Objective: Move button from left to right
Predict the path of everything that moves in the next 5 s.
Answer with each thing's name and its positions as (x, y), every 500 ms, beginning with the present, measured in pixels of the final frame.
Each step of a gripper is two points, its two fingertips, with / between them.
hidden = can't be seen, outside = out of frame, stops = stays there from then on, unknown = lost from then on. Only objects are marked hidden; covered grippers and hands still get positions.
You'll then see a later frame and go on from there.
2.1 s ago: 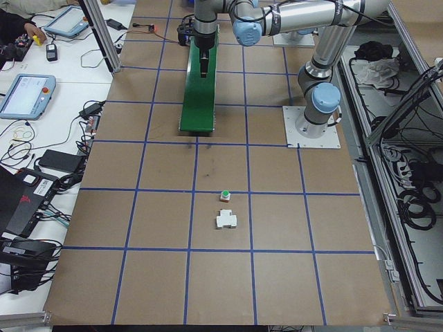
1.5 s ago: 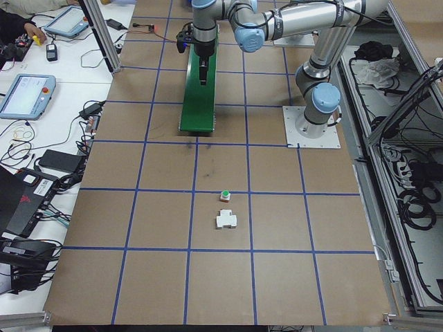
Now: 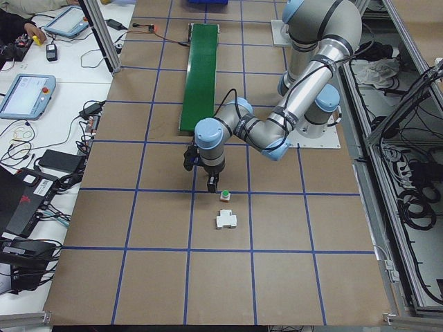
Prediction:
green push button with white base: (225, 196) (225, 196) (225, 196) (225, 196) (225, 196) (224, 196) (222, 185) (219, 170) (209, 143) (199, 120) (197, 119)
robot's left gripper: (214, 188)/(218, 168) (218, 201)/(221, 181) (222, 204)/(225, 184) (225, 202)/(228, 182) (227, 201)/(229, 186) (227, 197)/(228, 193) (227, 195)/(228, 194) (228, 179)/(228, 179) (210, 141)/(210, 141) (201, 112)/(201, 112) (198, 113)/(198, 112)

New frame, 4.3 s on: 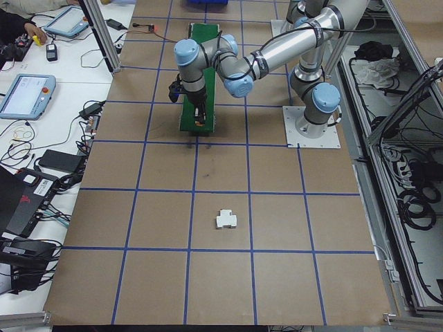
green push button with white base: (199, 120) (198, 119) (196, 118) (195, 116) (195, 112) (196, 107) (197, 96) (198, 86) (199, 77) (199, 68) hidden
robot's left gripper: (203, 120)/(203, 120) (199, 110)/(199, 110) (197, 117)/(197, 115) (198, 121)/(198, 114) (197, 123)/(197, 108) (203, 104)/(202, 89) (208, 84)/(205, 71) (203, 74)/(200, 61) stops
robot's right gripper: outside outside outside outside outside outside outside outside (198, 10)/(199, 3) (195, 26)/(197, 20) (194, 38)/(197, 32)

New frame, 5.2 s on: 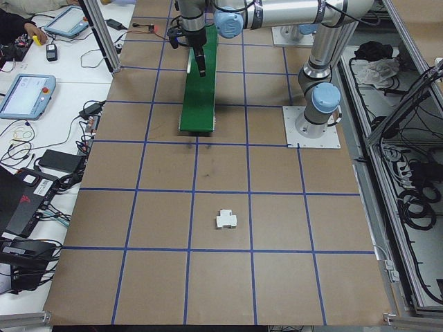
robot's right gripper: (194, 41)/(198, 35) (198, 46)/(201, 40) (202, 46)/(202, 46) (202, 42)/(202, 42) (197, 29)/(197, 29) outside outside outside outside outside outside

